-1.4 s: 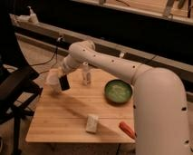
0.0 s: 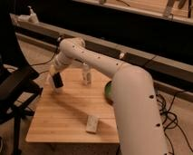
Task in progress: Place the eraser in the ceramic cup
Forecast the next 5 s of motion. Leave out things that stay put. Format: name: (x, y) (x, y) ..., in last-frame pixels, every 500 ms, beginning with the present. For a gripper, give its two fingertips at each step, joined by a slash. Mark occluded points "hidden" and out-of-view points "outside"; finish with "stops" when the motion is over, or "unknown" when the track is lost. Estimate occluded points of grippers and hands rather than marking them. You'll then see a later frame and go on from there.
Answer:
black eraser: (58, 80) (57, 79) (56, 79) (55, 78) (54, 78) (53, 77) (52, 77) (51, 76) (50, 75) (51, 73) (51, 73)
robot's right gripper: (53, 76)/(59, 73) (55, 76)/(57, 76) (51, 68)/(52, 68) (50, 64)/(55, 62) (48, 68)/(54, 65) (48, 67)/(54, 64) (48, 70)/(54, 68) (47, 71)/(54, 68) (50, 68)/(51, 68) (47, 68)/(54, 64) (44, 69)/(58, 62)

